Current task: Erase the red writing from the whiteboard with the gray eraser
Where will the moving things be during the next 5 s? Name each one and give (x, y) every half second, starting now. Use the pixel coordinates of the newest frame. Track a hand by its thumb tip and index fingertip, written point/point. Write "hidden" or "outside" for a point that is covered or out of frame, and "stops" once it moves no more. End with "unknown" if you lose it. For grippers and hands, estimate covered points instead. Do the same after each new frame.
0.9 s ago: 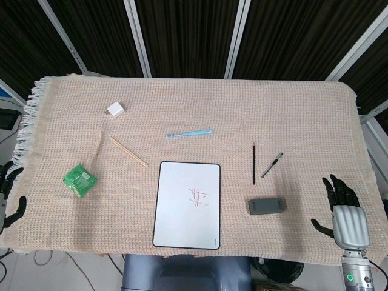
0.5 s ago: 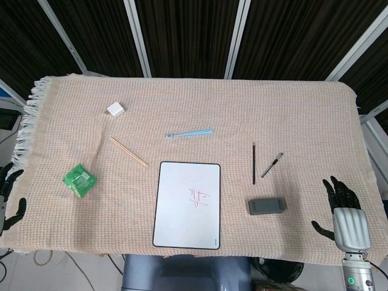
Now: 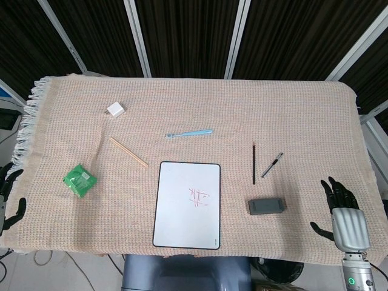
gray eraser: (266, 206) (266, 206) (266, 206) (266, 206) (265, 206) (256, 203) (227, 191) (205, 187) (199, 191) (203, 205) (204, 206)
right robot hand: (311, 223)/(321, 181) (300, 232)/(305, 188) (279, 230)/(270, 192) (269, 222)/(262, 194) (263, 215)/(256, 196) (252, 211)/(247, 194) (224, 200)/(218, 182) (202, 195)/(195, 178) (195, 199)/(189, 182) (201, 214)/(193, 198) (202, 215)/(194, 198)

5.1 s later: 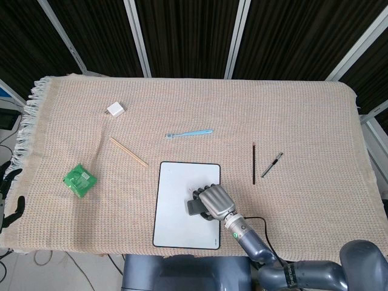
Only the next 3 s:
gray eraser: (204, 206) (199, 182) (223, 173) (244, 188) (252, 193) stops
right robot hand: (201, 214)/(193, 198) (194, 190)/(189, 173) (218, 180)/(214, 164) (239, 196)/(235, 179) (250, 206)/(240, 178) (268, 197)/(259, 157) (304, 203)/(309, 158)

